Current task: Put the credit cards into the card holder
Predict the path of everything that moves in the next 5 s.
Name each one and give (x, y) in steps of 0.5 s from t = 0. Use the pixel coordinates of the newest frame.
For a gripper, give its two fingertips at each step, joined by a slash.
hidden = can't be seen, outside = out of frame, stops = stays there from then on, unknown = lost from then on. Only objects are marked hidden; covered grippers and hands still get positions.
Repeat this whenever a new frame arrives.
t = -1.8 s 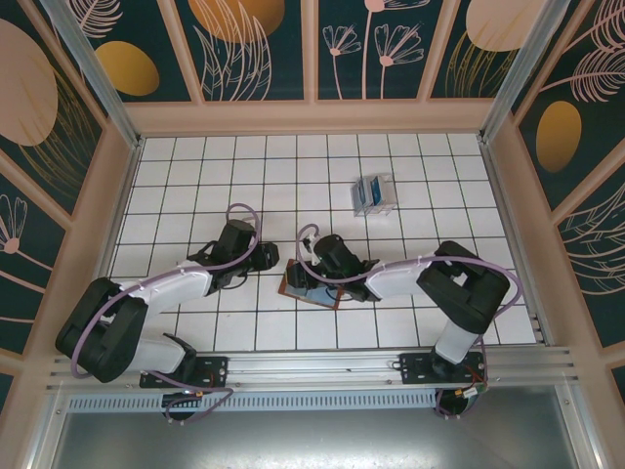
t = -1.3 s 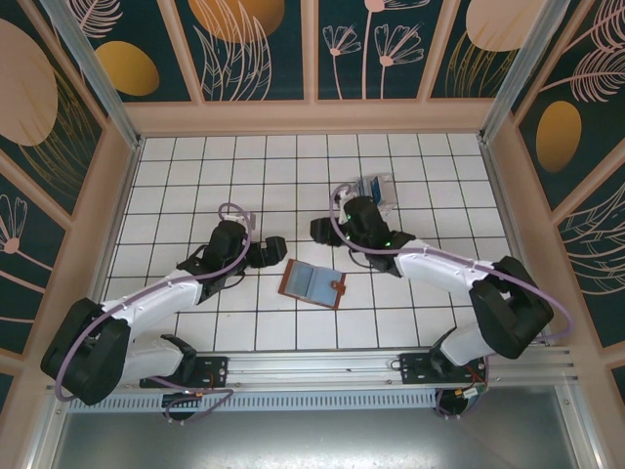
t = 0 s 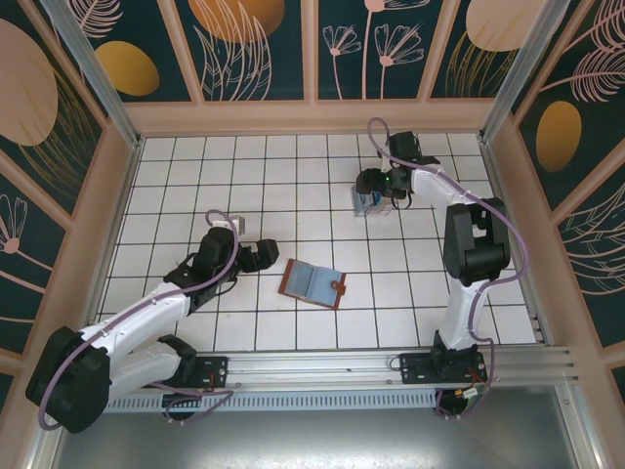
clear plastic card box: (374, 195) (372, 196) (371, 196) (368, 196) (365, 196) (363, 196) stops
gold credit card: (376, 191) hidden hidden hidden hidden hidden hidden hidden (325, 257) (321, 281) (321, 286)
robot's left gripper: (244, 250)/(273, 245) (242, 252)/(272, 247) (242, 255)/(271, 250) (244, 256)/(272, 250) (245, 256)/(274, 250) (245, 256)/(274, 250) (245, 257)/(274, 251) (255, 264)/(281, 259) (271, 277)/(285, 274) (281, 278)/(285, 277) (284, 279)/(286, 278)
robot's right gripper: (361, 188)/(384, 191) (357, 187)/(375, 190) (358, 190)/(376, 192) (356, 189)/(370, 191) (357, 191)/(368, 193) (359, 188)/(366, 189) (368, 189)/(369, 190) (379, 198)/(380, 198) (329, 274)/(329, 274) (325, 281)/(325, 281) (326, 286)/(326, 286)

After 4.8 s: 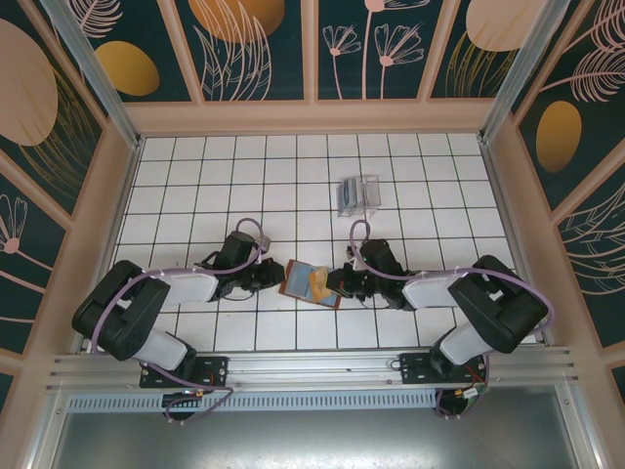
robot's right gripper: (324, 284)/(324, 284) (328, 288)/(328, 288) (335, 288)/(335, 288) (333, 285)/(333, 285) (331, 286)/(331, 286) (327, 283)/(327, 283) (320, 280)/(320, 280) (321, 277)/(321, 277) (317, 274)/(318, 275) (315, 269)/(322, 275) (324, 277)/(324, 278)

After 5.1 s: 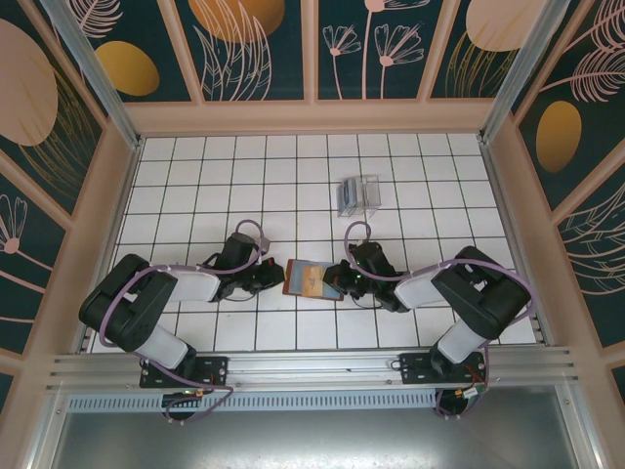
gold credit card: (312, 281) (312, 280) (307, 276) (302, 274) stops
robot's right gripper: (323, 277)/(323, 277) (324, 275)/(324, 275) (319, 272)/(319, 272) (312, 270)/(312, 270) (310, 268)/(310, 268) (303, 264)/(311, 267) (322, 265)/(335, 268) (326, 273)/(339, 276) (326, 272)/(340, 275) (322, 277)/(335, 280) (324, 278)/(335, 280)

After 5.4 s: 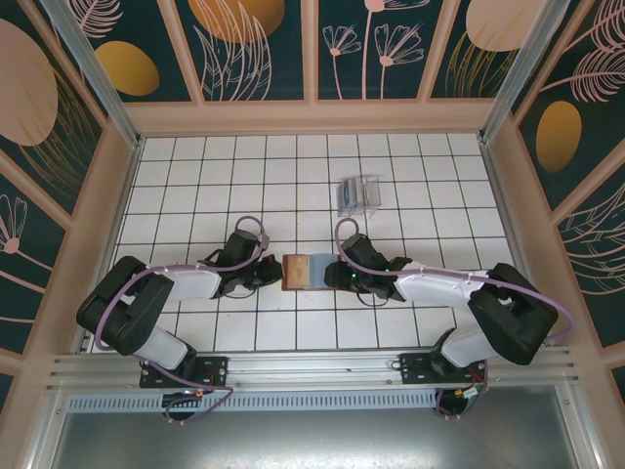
robot's right gripper: (329, 277)/(343, 279) (324, 279)/(335, 280) (320, 279)/(330, 280) (321, 275)/(329, 277) (324, 272)/(333, 274) (322, 278)/(332, 280) (324, 277)/(336, 279) (324, 279)/(332, 280) (323, 277)/(331, 278) (319, 274)/(325, 274) (300, 273)/(308, 272)

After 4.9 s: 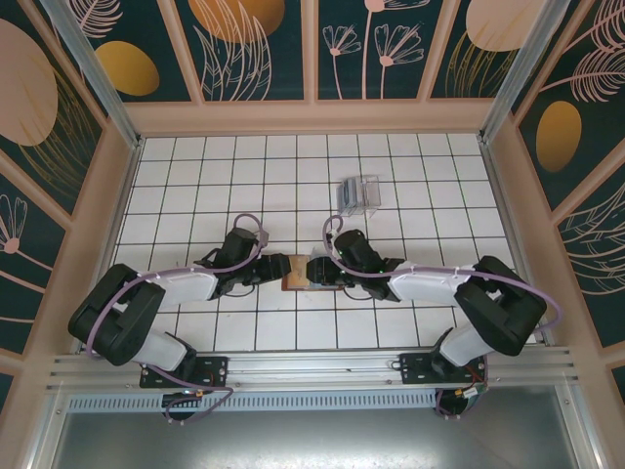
clear plastic card box: (358, 196) (358, 196) (358, 196) (358, 196) (358, 196) (358, 196) (355, 197) (353, 198) (350, 199) (348, 199) (344, 199)
robot's left gripper: (274, 271)/(289, 266) (257, 259)/(277, 251) (250, 253)/(274, 243) (249, 245)/(274, 236) (242, 236)/(268, 228) (237, 243)/(264, 234) stops
robot's right gripper: (307, 270)/(315, 270) (291, 270)/(302, 271) (287, 273)/(299, 272) (323, 210)/(341, 212) (342, 185)/(373, 185) (339, 193)/(364, 191) (338, 196)/(356, 195) (340, 189)/(355, 188) (342, 187)/(360, 187) (338, 194)/(352, 194) (337, 192)/(347, 193)

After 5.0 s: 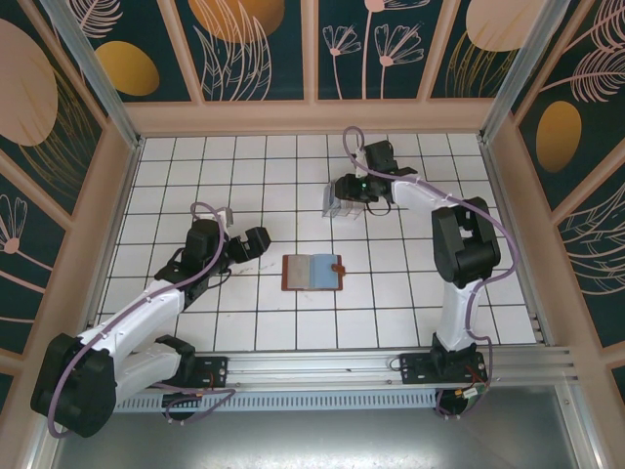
gold credit card: hidden (342, 194) (344, 191) (331, 240) (321, 277) (323, 273) (324, 271) (321, 270) (318, 272) (313, 270) (310, 268)
robot's left gripper: (239, 242)/(266, 234) (240, 243)/(266, 234) (241, 244)/(267, 235) (252, 264)/(274, 256) (258, 275)/(279, 268) (264, 273)/(283, 267) (269, 271)/(283, 267) (276, 271)/(286, 268) (281, 271)/(288, 270) (281, 273)/(284, 272) (281, 273)/(284, 273)
robot's right gripper: (337, 192)/(347, 193) (339, 192)/(343, 193) (348, 191)/(348, 191) (352, 217)/(352, 218) (328, 277)/(328, 277) (330, 273)/(330, 273) (330, 270)/(330, 270) (326, 271)/(326, 271) (324, 272)/(324, 272) (319, 268)/(319, 268) (314, 268)/(314, 268)

